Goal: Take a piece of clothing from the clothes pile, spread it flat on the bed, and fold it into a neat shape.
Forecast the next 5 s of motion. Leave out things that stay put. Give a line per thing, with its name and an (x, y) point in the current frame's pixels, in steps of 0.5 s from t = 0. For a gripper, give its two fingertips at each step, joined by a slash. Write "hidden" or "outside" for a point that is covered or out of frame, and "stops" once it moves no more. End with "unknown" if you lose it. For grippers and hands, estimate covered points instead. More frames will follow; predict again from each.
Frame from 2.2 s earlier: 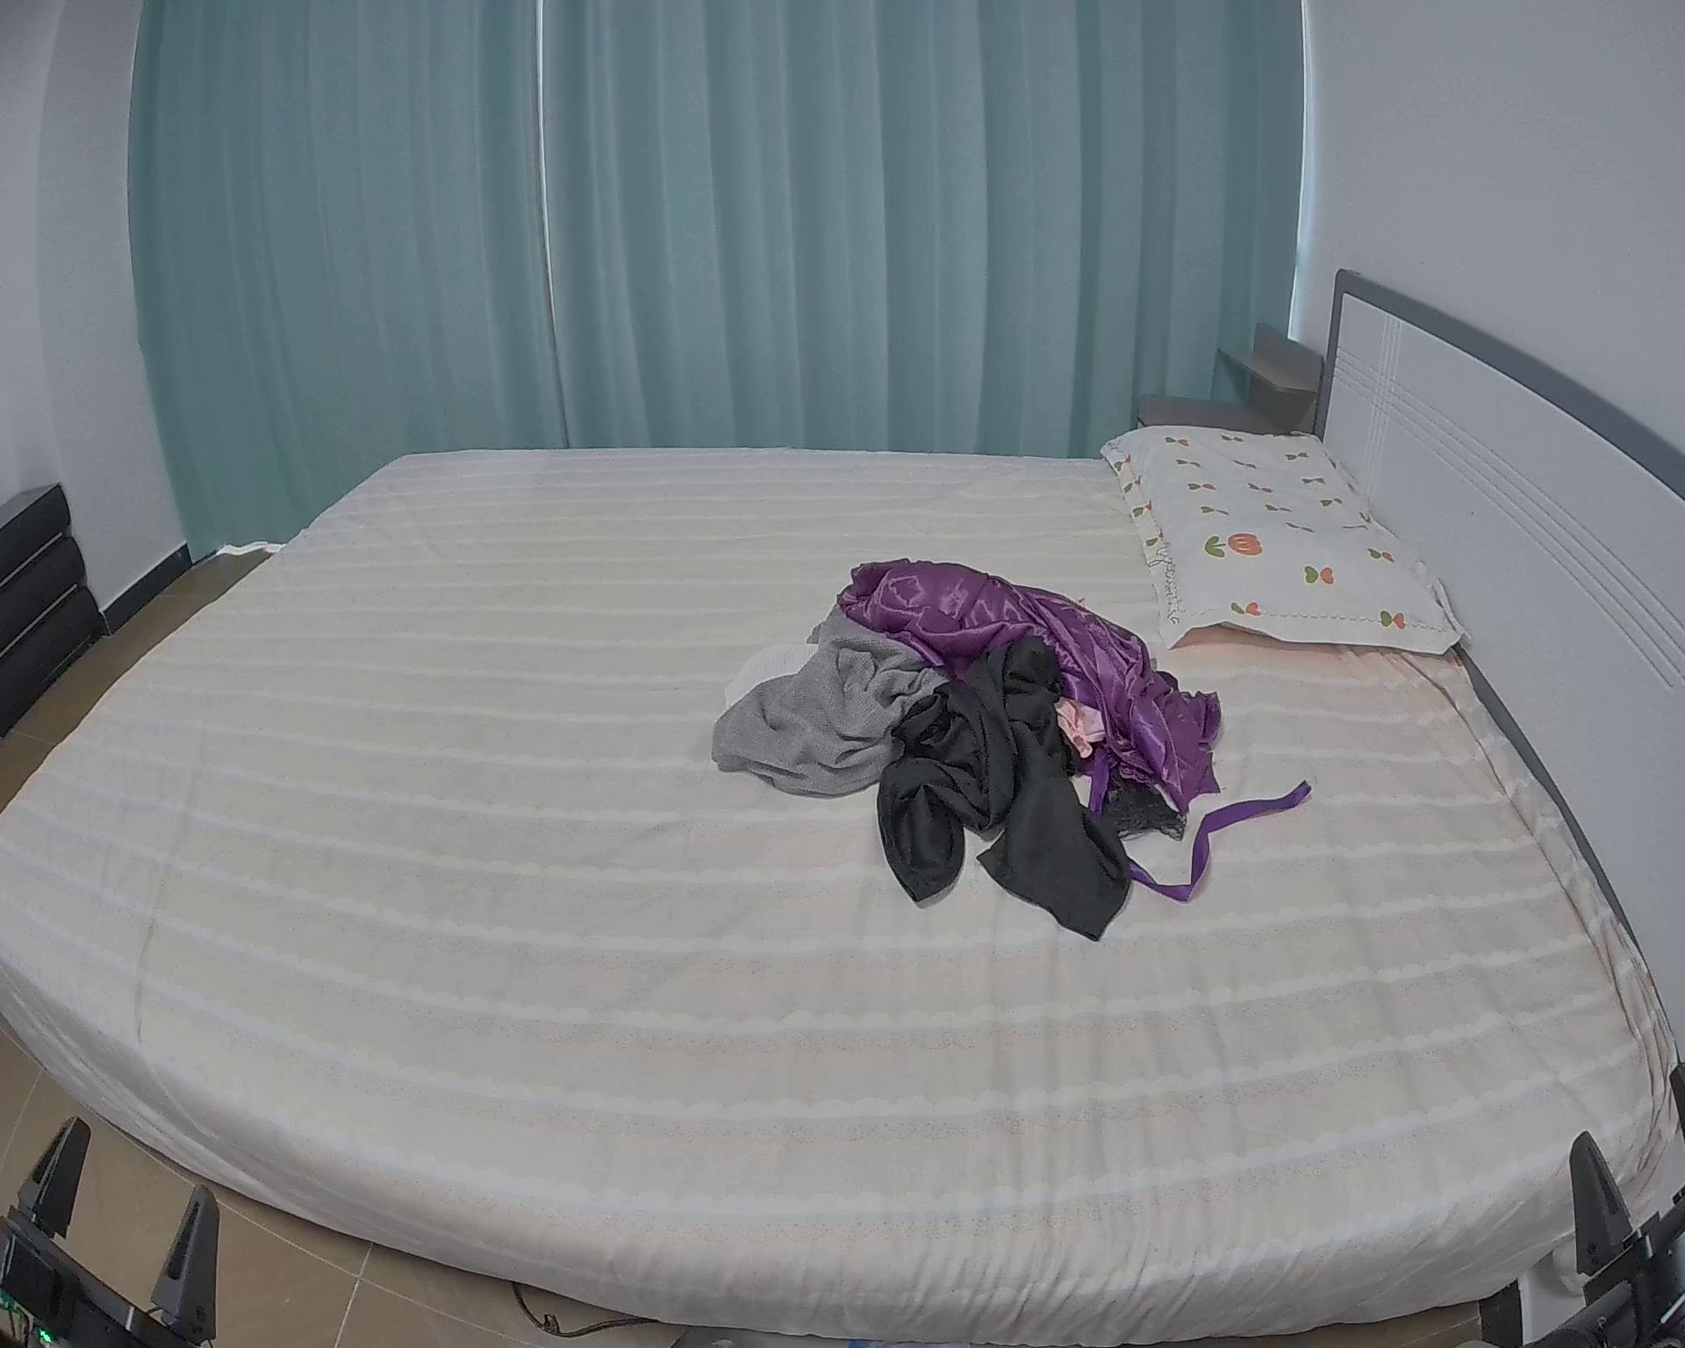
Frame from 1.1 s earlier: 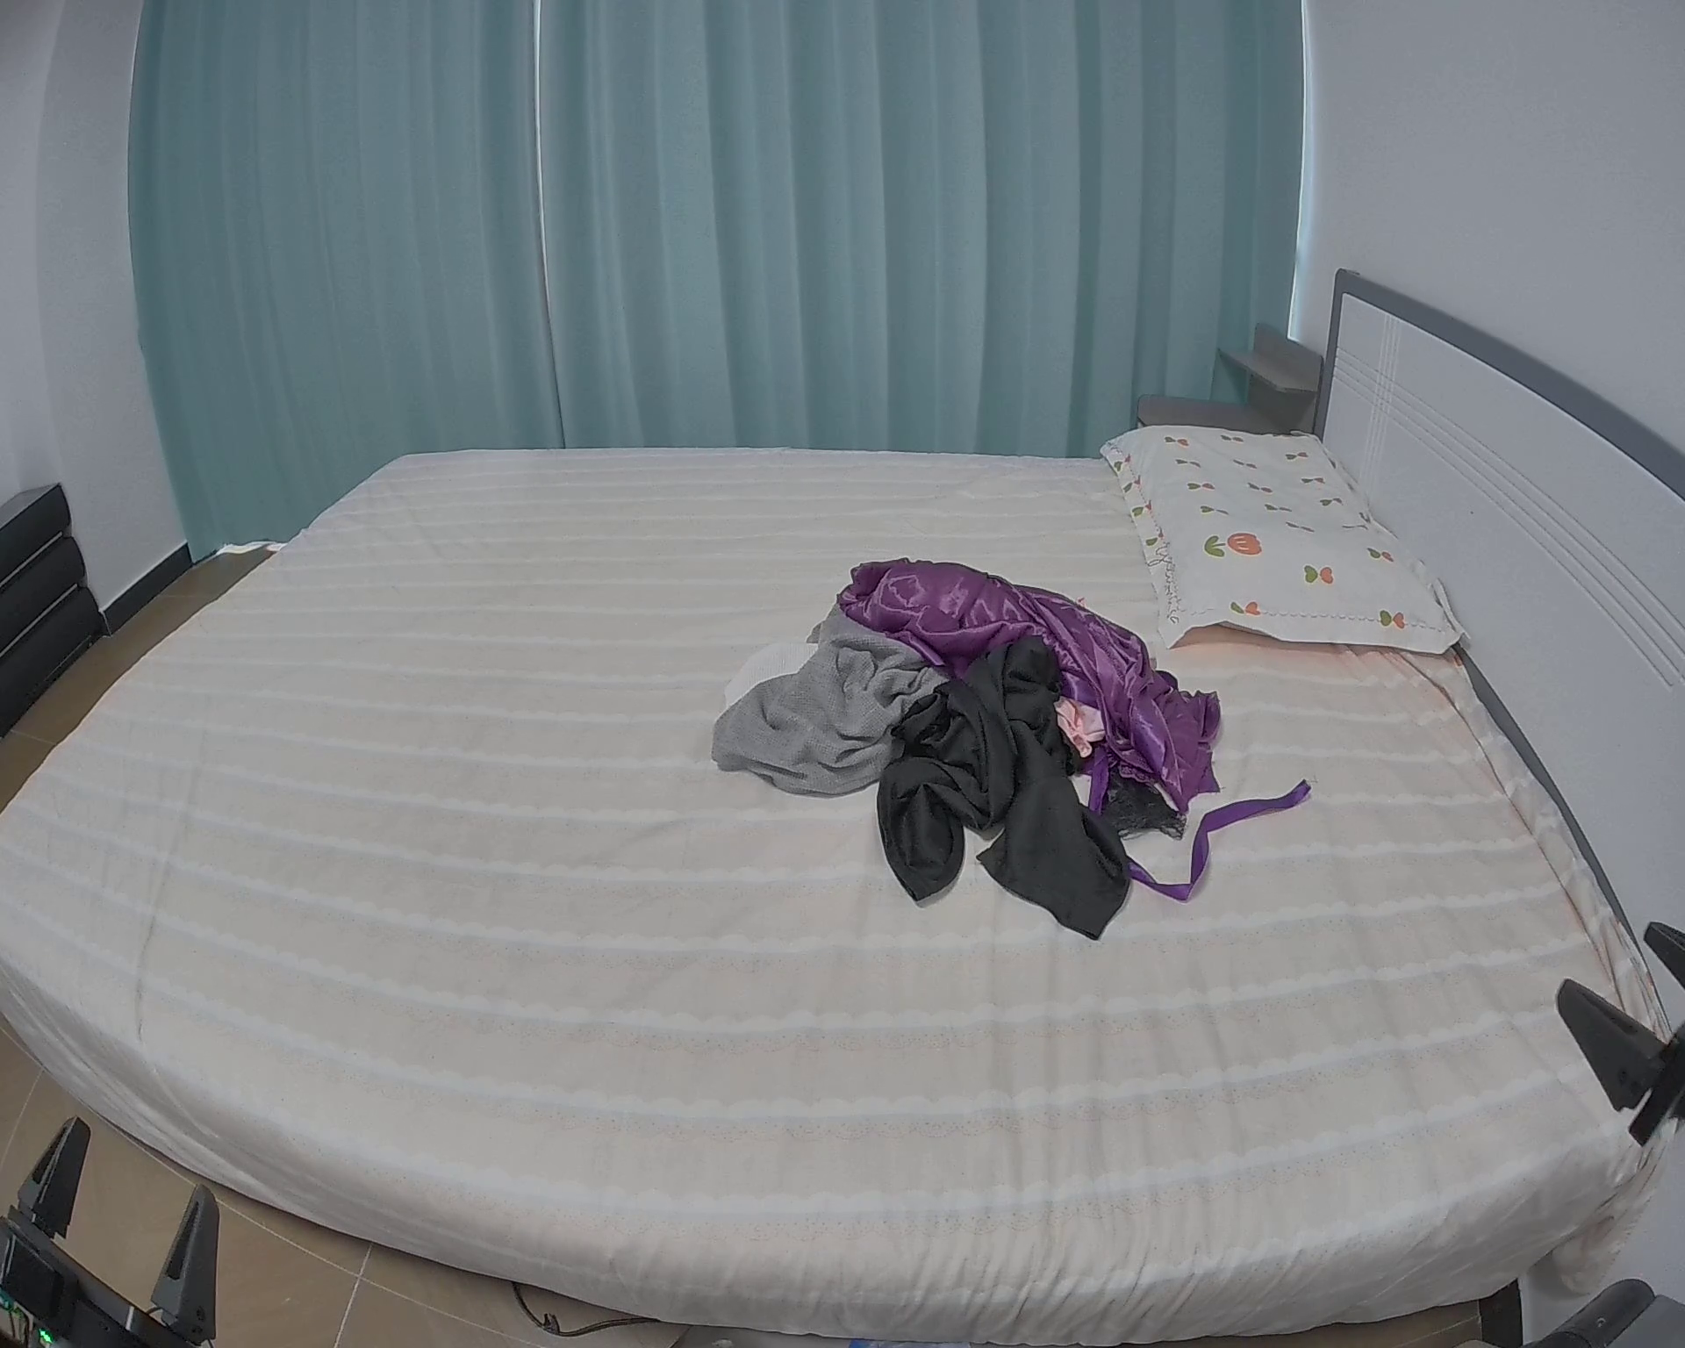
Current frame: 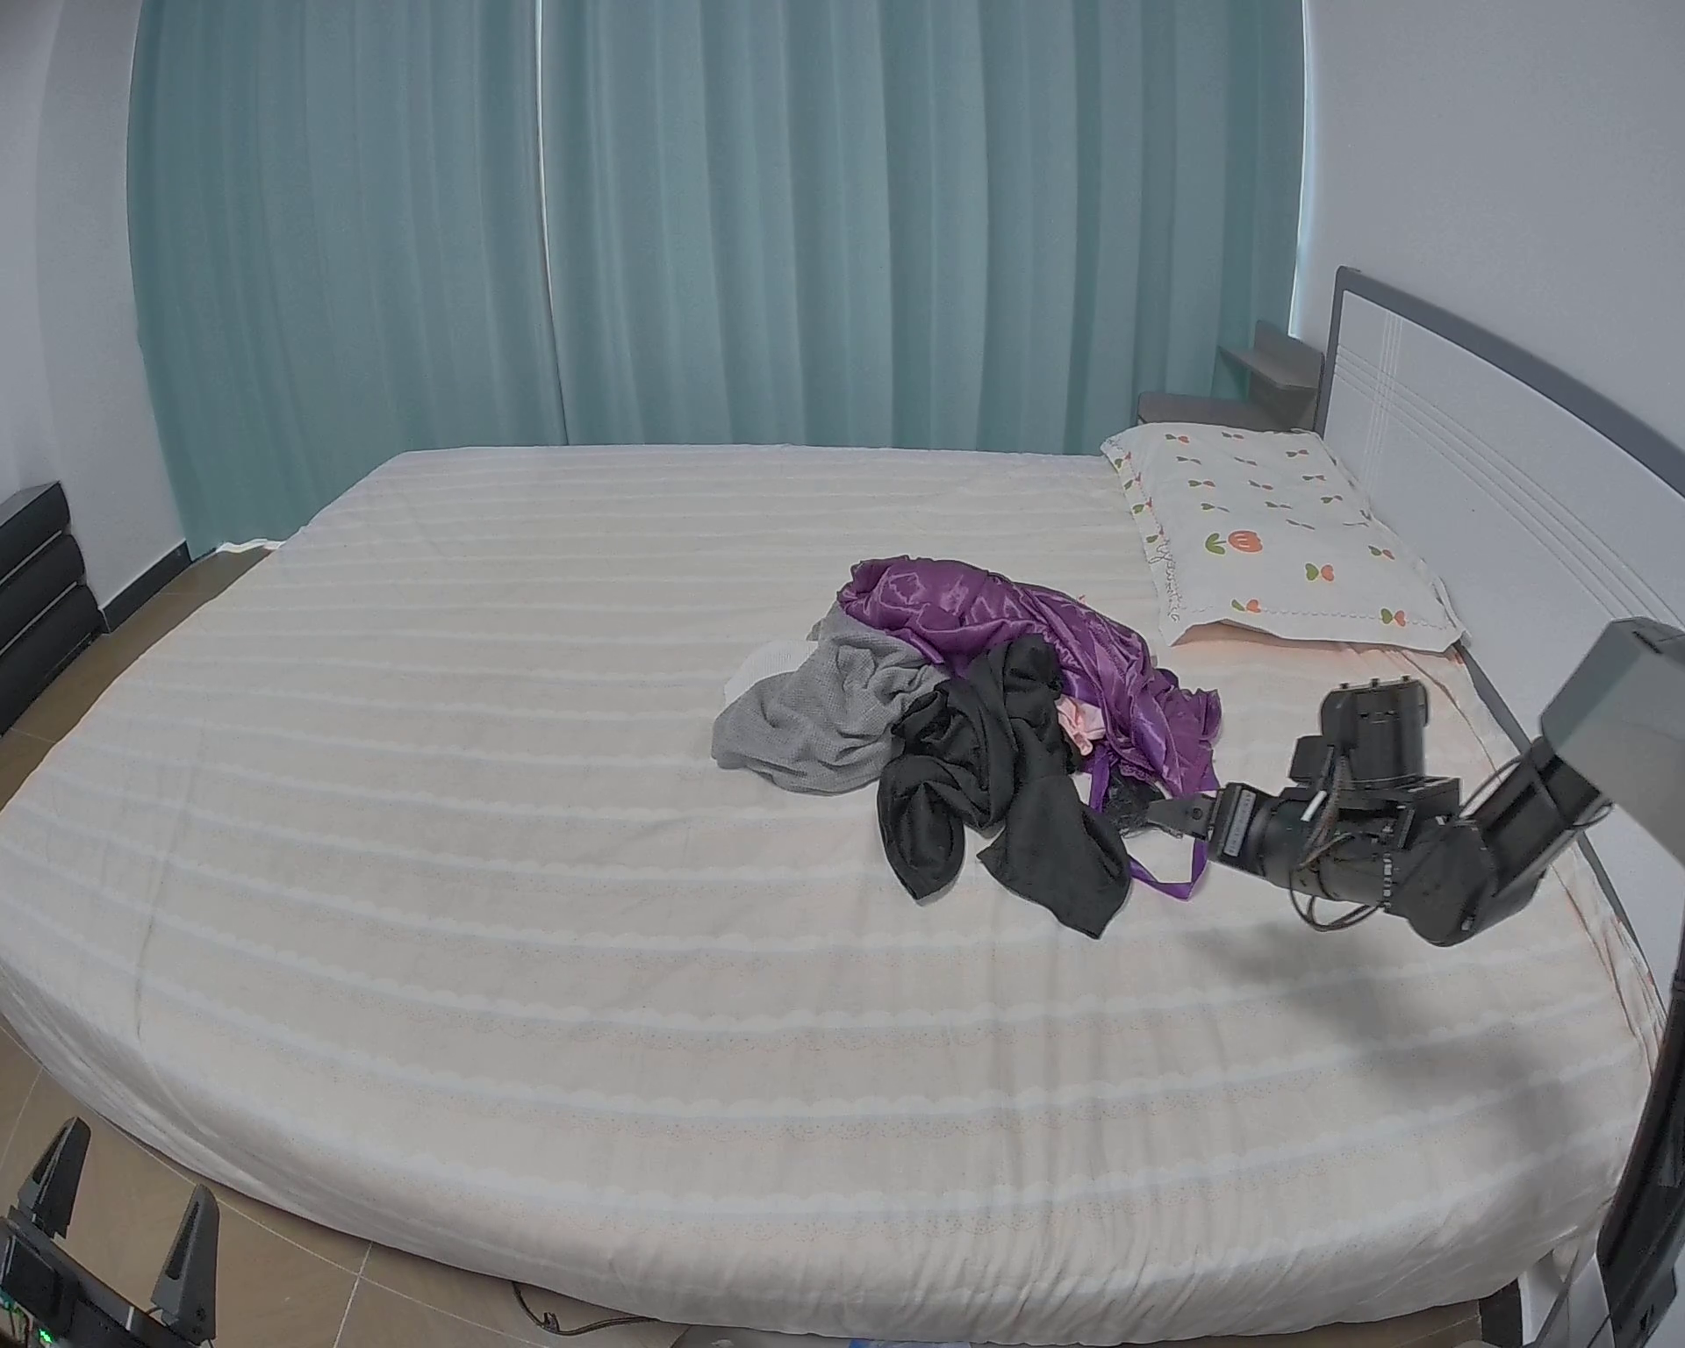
black shirt: (1001, 782) (1001, 782) (1001, 782) (1000, 781) (997, 780) (997, 783) (1007, 792) (1027, 819) (1064, 810) (1082, 792) (1075, 780)
robot's left gripper: (84, 1123)/(202, 1189) (84, 1123)/(202, 1188) (83, 1123)/(202, 1188) (83, 1123)/(202, 1188) (83, 1122)/(202, 1188) (83, 1122)/(202, 1188) (83, 1123)/(202, 1188) (83, 1122)/(202, 1188) (3, 1019)/(98, 1089) (211, 942)/(322, 1019) (507, 943)/(636, 973)
robot's right gripper: (1155, 817)/(1247, 851) (1059, 872)/(1145, 917) (1040, 864)/(1122, 915) (1031, 851)/(1114, 902) (1063, 876)/(1068, 879) (1064, 896)/(1069, 899) (1100, 854)/(1104, 858) (1137, 779)/(1142, 784) (1186, 658)/(1189, 664) (1192, 561)/(1195, 566) (1145, 533)/(1149, 539)

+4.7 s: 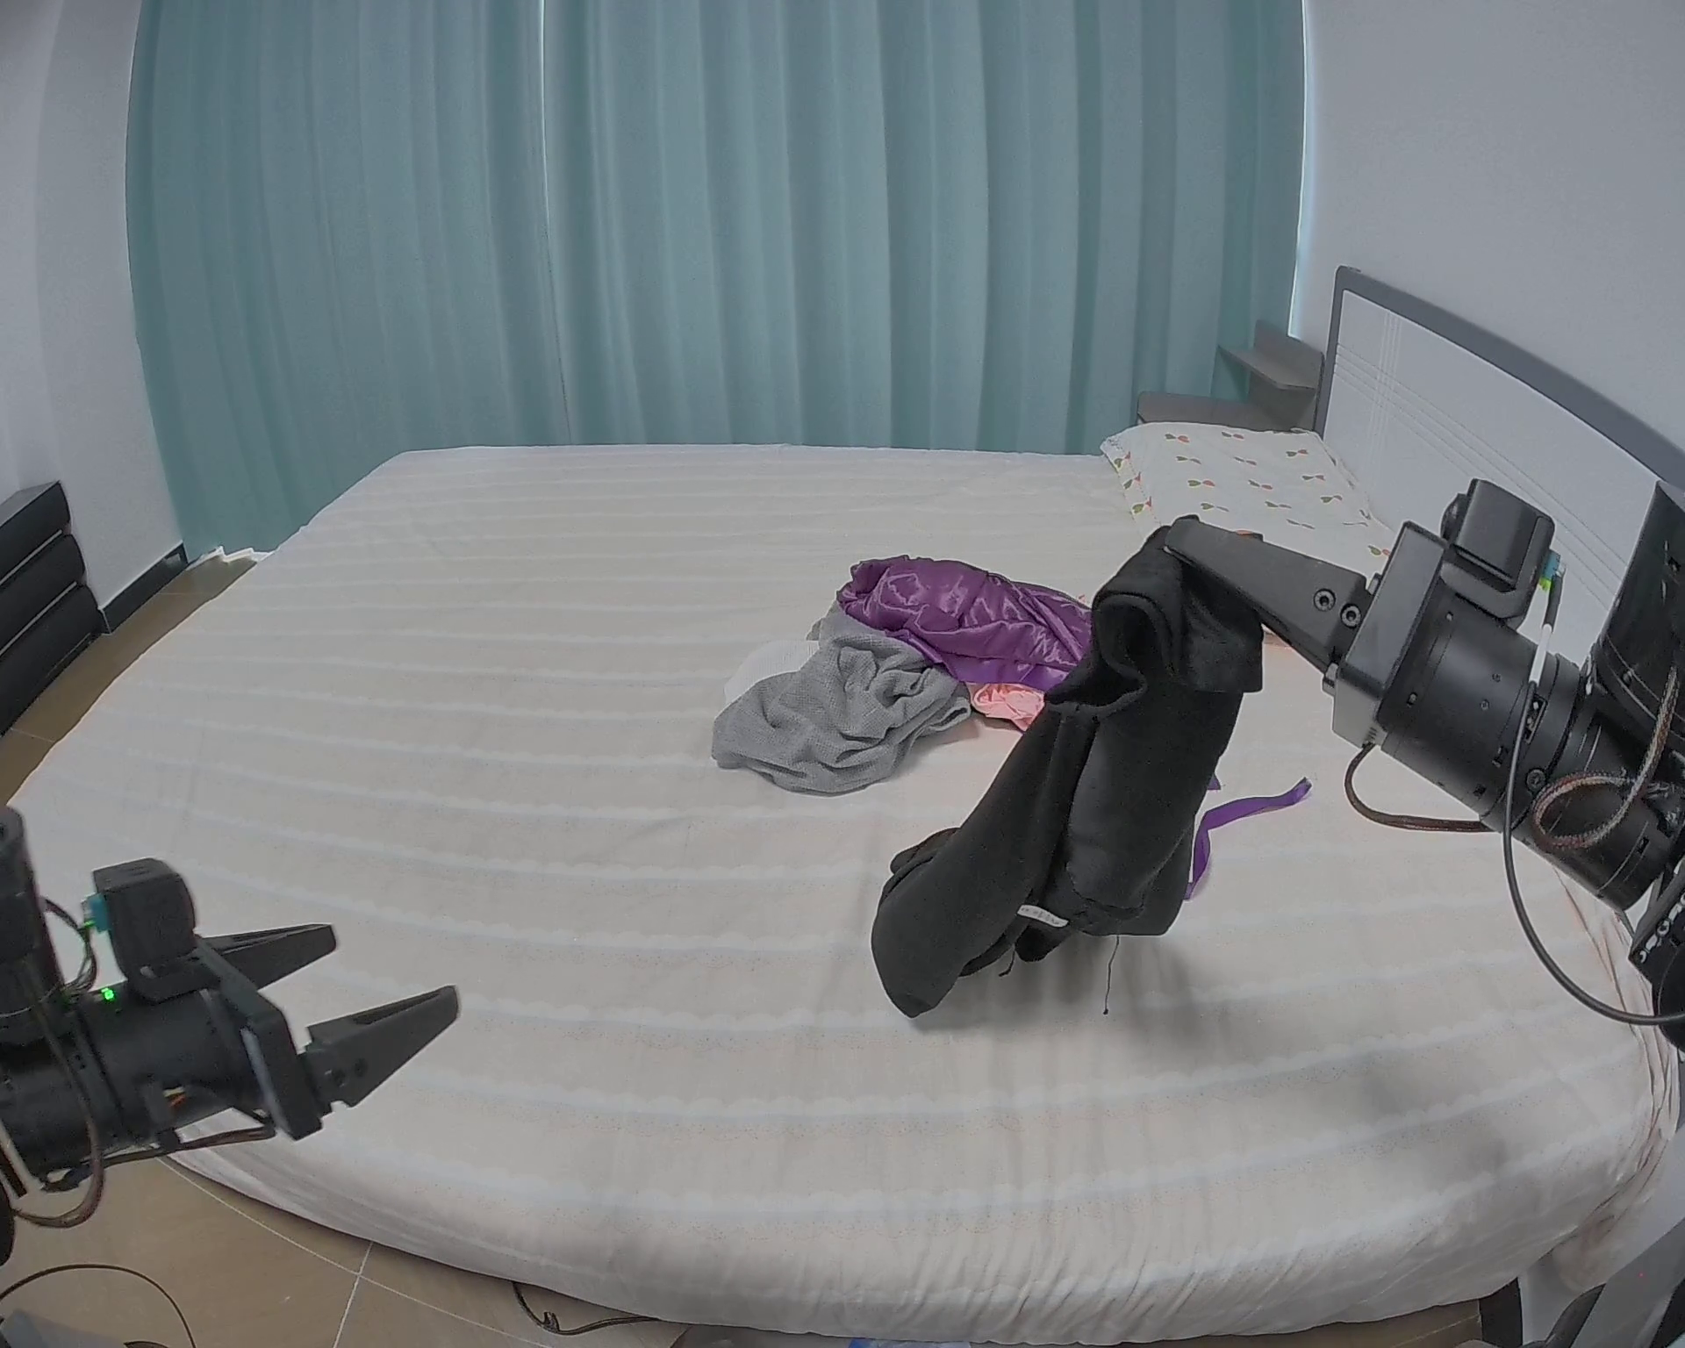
black shirt: (1082, 785) (1070, 777) (1058, 769) (1060, 759) (1061, 761) (1063, 780) (1048, 799) (912, 712) (881, 837) (886, 891) (892, 912)
robot's left gripper: (328, 932)/(446, 994) (610, 976)/(744, 992) (781, 984)/(910, 984) (868, 957)/(984, 953) (845, 968)/(953, 946) (872, 932)/(879, 930) (752, 863)/(760, 860) (584, 633)/(592, 628) (563, 776)/(570, 771) (581, 894)/(587, 889) (583, 937)/(589, 932)
robot's right gripper: (1178, 538)/(1181, 544) (1136, 525)/(1140, 531) (1129, 522)/(1133, 528) (1135, 507)/(1138, 513) (1151, 503)/(1154, 510) (1158, 516)/(1162, 522) (1228, 533)/(1232, 539) (1275, 422)/(1279, 428) (1220, 644)/(1224, 650) (1185, 769)/(1188, 775) (1184, 789)/(1187, 794)

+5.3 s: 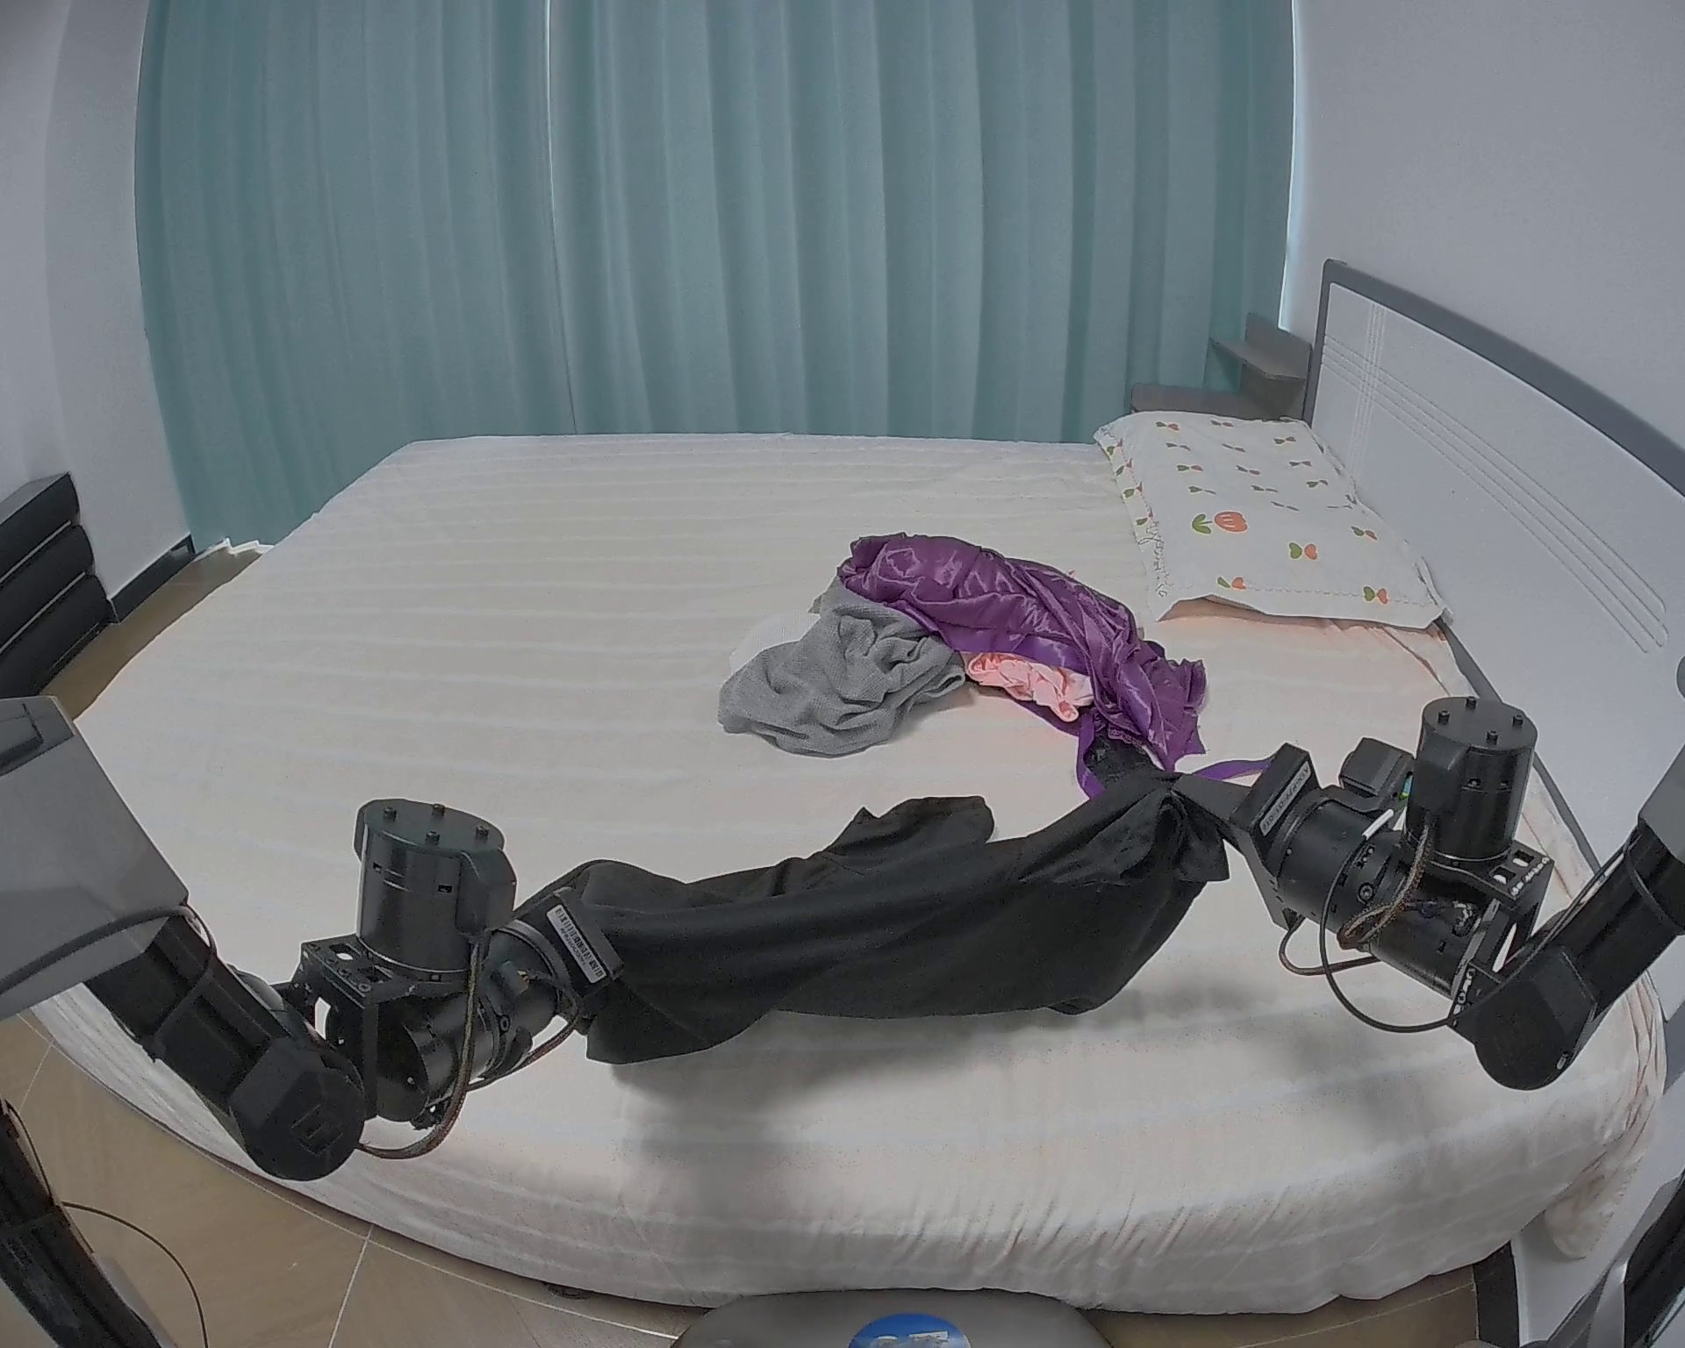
black shirt: (895, 924) (893, 921) (902, 922) (912, 926) (907, 924) (901, 923) (899, 924) (900, 929) (930, 892) (974, 804) (980, 765)
robot's left gripper: (585, 936)/(592, 931) (588, 909)/(594, 904) (583, 880)/(589, 875) (577, 871)/(583, 865) (569, 865)/(575, 859) (565, 859)/(571, 854) (558, 854)/(564, 848) (565, 872)/(571, 866) (565, 878)/(572, 873) (537, 821)/(545, 816) (583, 707)/(590, 701)
robot's right gripper: (1184, 788)/(1187, 794) (1176, 792)/(1179, 798) (1182, 784)/(1185, 790) (1187, 773)/(1190, 778) (1190, 767)/(1193, 773) (1194, 754)/(1197, 760) (1195, 753)/(1198, 759) (1208, 761)/(1211, 767) (1278, 725)/(1280, 732) (1402, 514)/(1404, 523) (1327, 347)/(1330, 355)

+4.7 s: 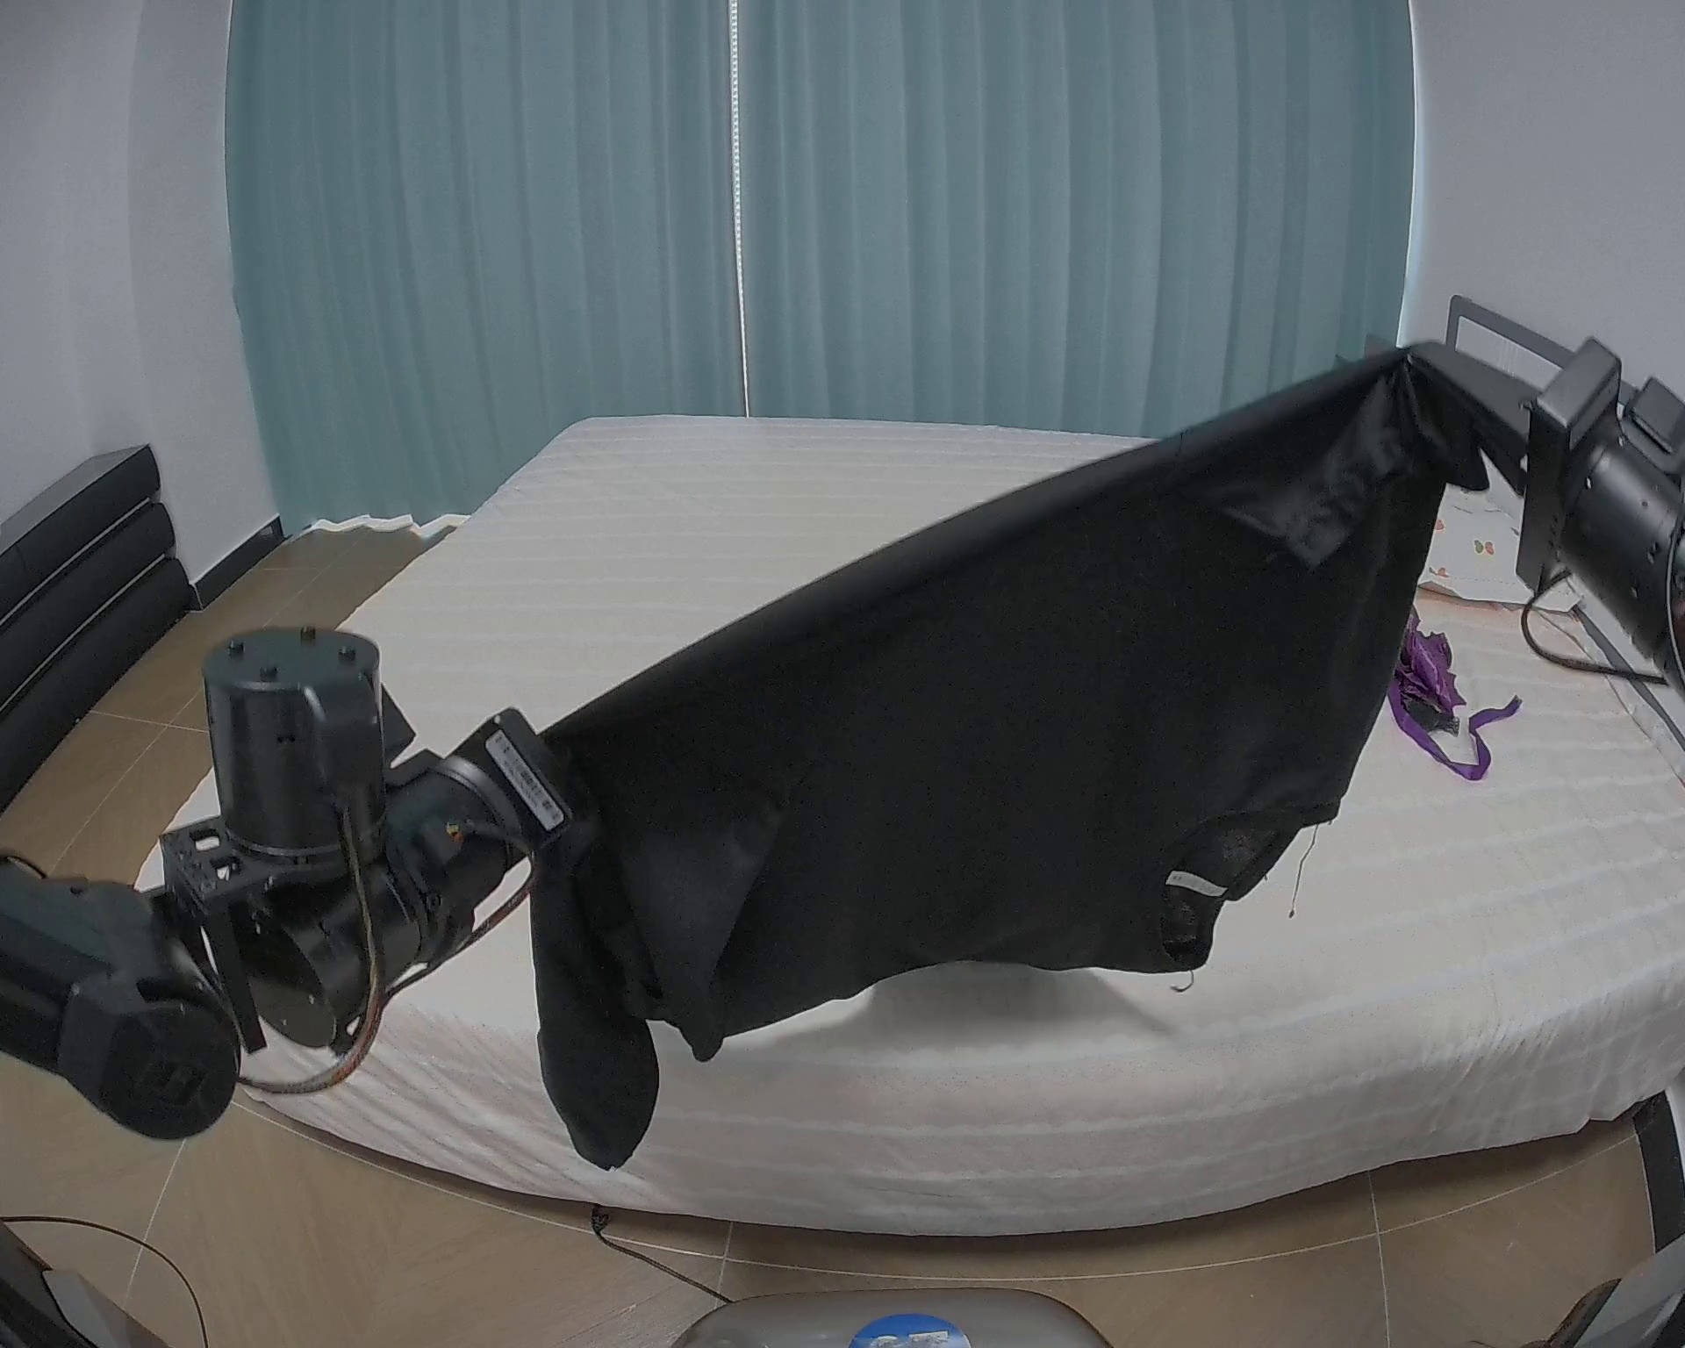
black shirt: (1001, 740) (966, 782) (922, 882) (878, 983) (869, 1009) stops
robot's left gripper: (543, 756)/(551, 750) (614, 709)/(621, 703) (651, 752)/(658, 747) (689, 829)/(705, 817) (649, 899)/(734, 829) (588, 884)/(673, 805) (627, 983)/(729, 904) (665, 991)/(774, 916) (678, 1012)/(786, 944) (702, 1021)/(761, 987) (702, 992)/(708, 988)
robot's right gripper: (1426, 355)/(1427, 365) (1257, 386)/(1261, 393) (1153, 507)/(1157, 513) (1092, 687)/(1099, 693) (1062, 752)/(1135, 816) (1123, 760)/(1186, 839) (1143, 823)/(1196, 912) (1143, 859)/(1195, 947) stops

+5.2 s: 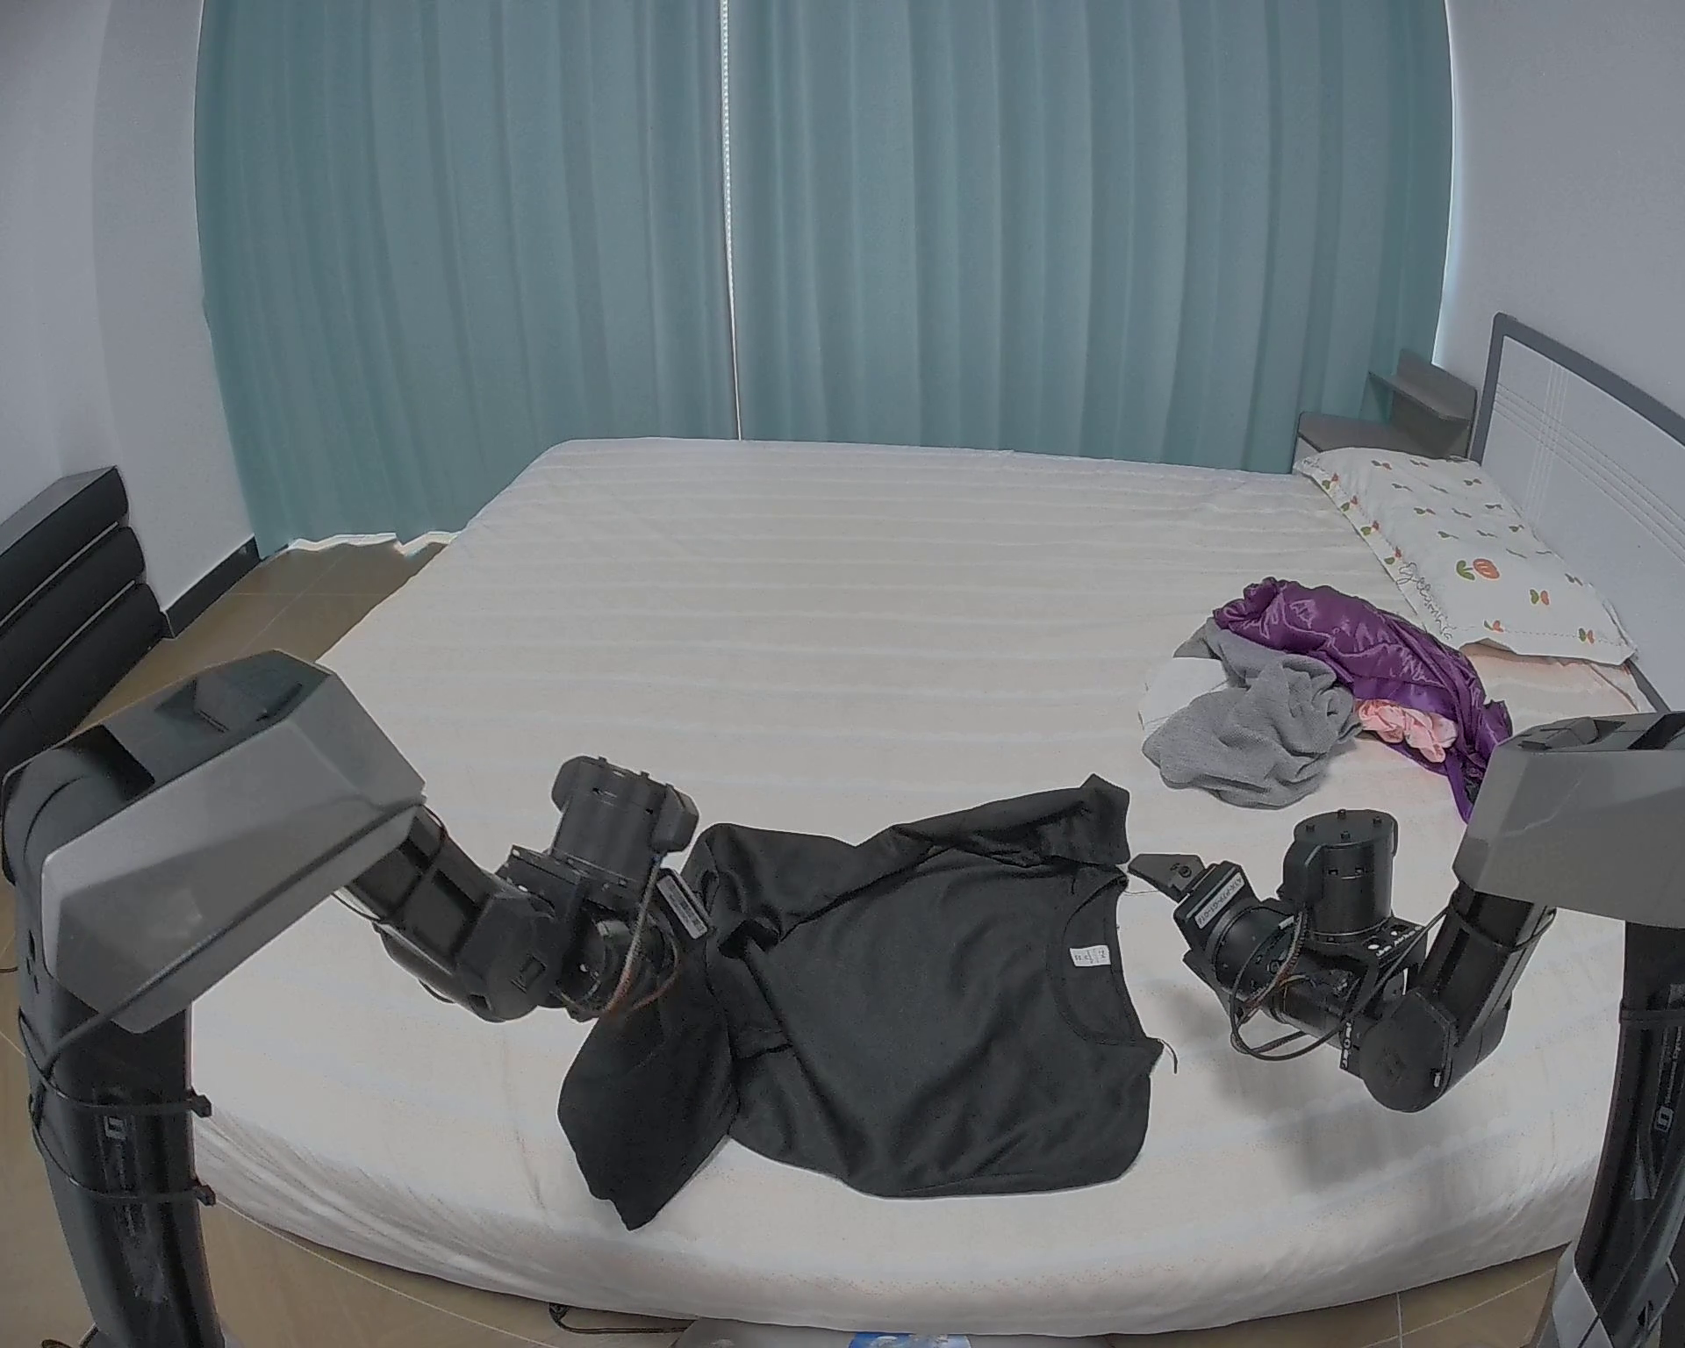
black shirt: (871, 1008) (871, 1008) (871, 1008) (871, 1008) (869, 1006) (862, 994) (859, 976) (873, 964) (864, 968) stops
robot's left gripper: (658, 942)/(664, 938) (607, 918)/(648, 884) (684, 1024)/(795, 962) (648, 1040)/(757, 982) (673, 1026)/(694, 1016) (608, 935)/(615, 930) (552, 832)/(557, 826) (562, 763)/(572, 752) (480, 832)/(548, 756) (442, 891)/(510, 813) (426, 944)/(495, 862)
robot's right gripper: (1138, 867)/(1190, 955) (1137, 872)/(1189, 961) (1133, 877)/(1185, 965) (1130, 882)/(1183, 970) (1131, 884)/(1183, 972) (1127, 887)/(1180, 975) (1125, 890)/(1179, 977) (1121, 895)/(1176, 981) (1116, 898)/(1171, 984) (1116, 899)/(1171, 985) (1099, 952)/(1168, 1022)

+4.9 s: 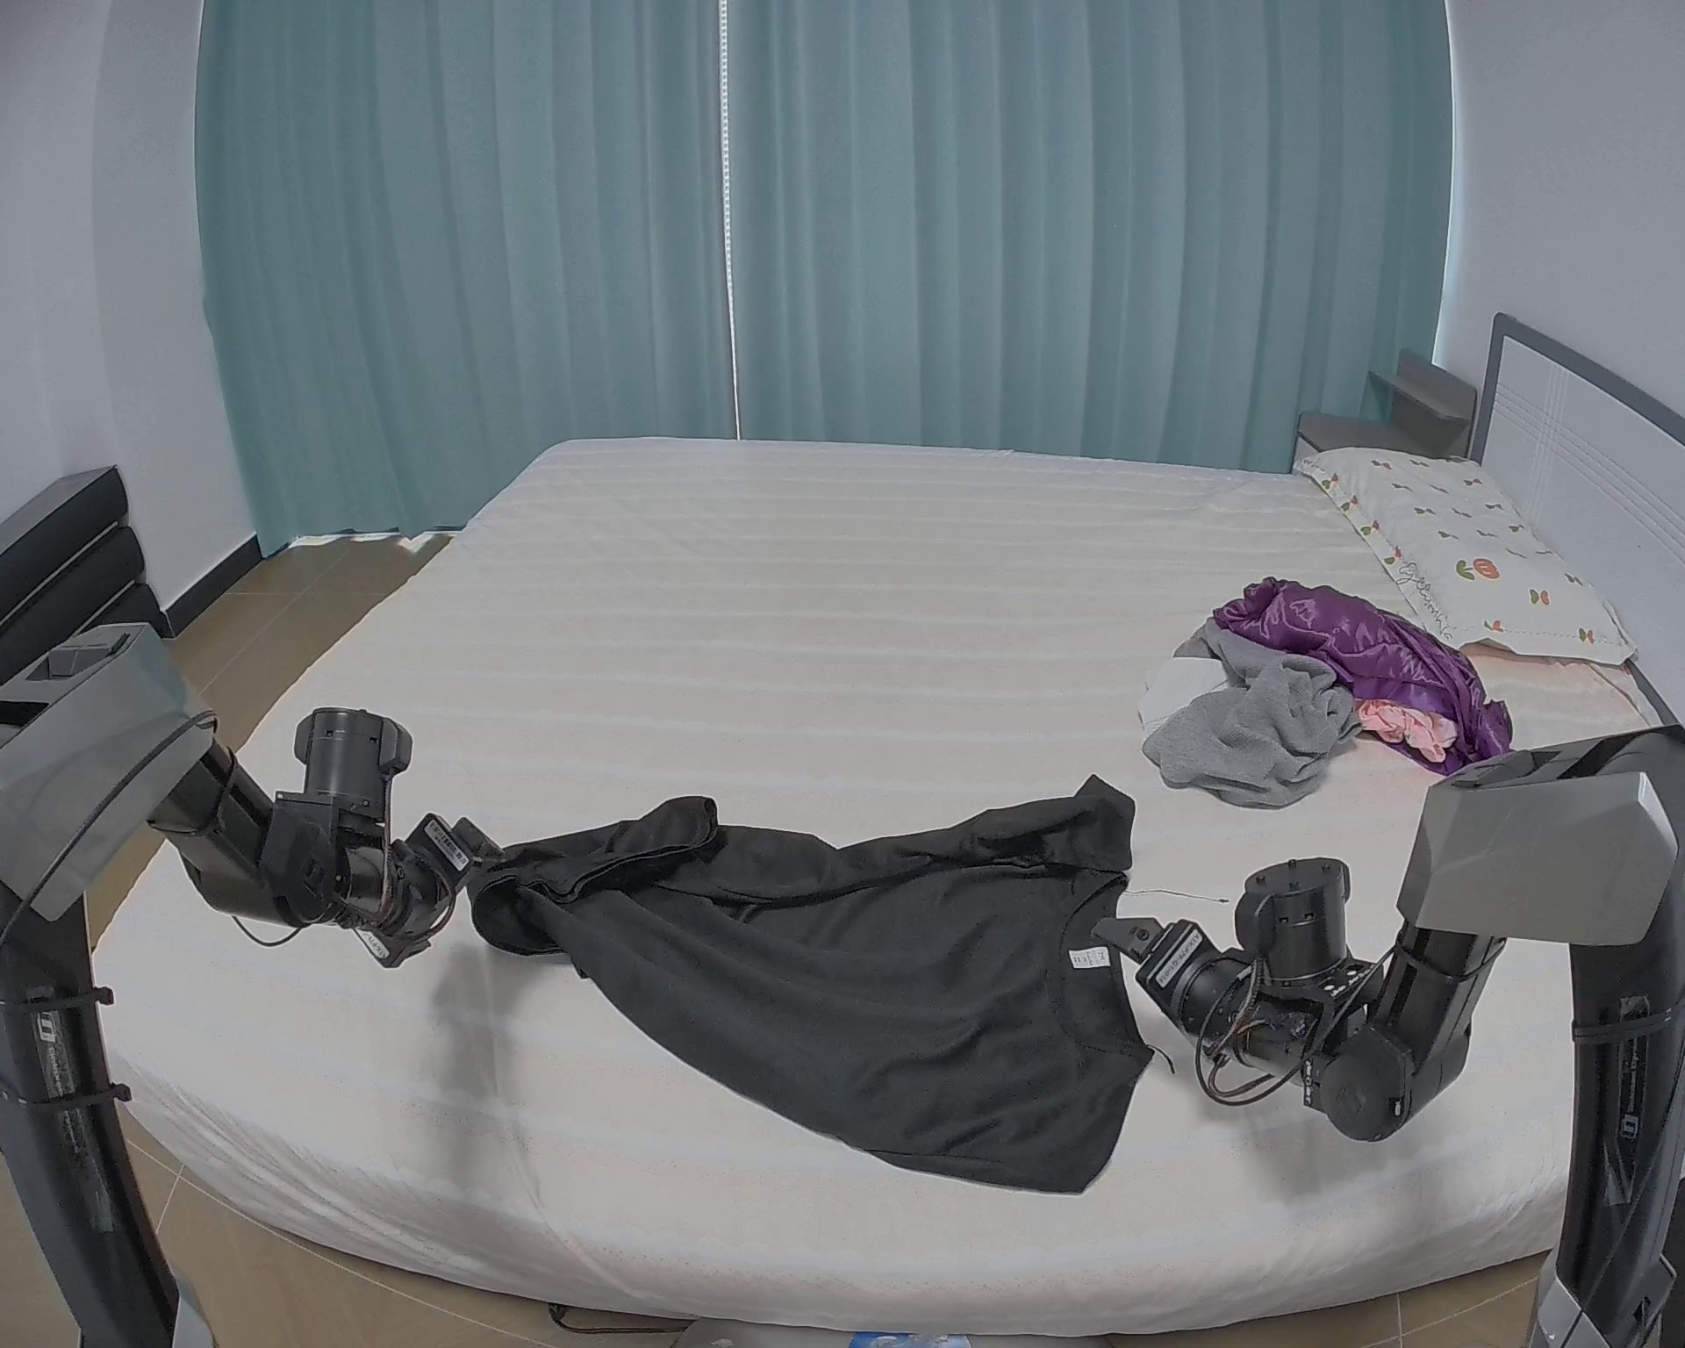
black shirt: (858, 966) (858, 966) (858, 966) (848, 953) (837, 921) stops
robot's left gripper: (426, 936)/(496, 854) (439, 955)/(503, 866) (442, 969)/(506, 880) (453, 978)/(520, 890) stops
robot's right gripper: (1104, 929)/(1168, 1004) (1083, 1035)/(1168, 1087) (1109, 1080)/(1116, 1083) (1117, 943)/(1121, 946) (1101, 815)/(1105, 818) (1057, 793)/(1130, 850) (1047, 890)/(1134, 938) (993, 976)/(1086, 1012) (970, 994)/(1064, 1028) (1006, 1010)/(1030, 1019) (1040, 1005)/(1046, 1007)

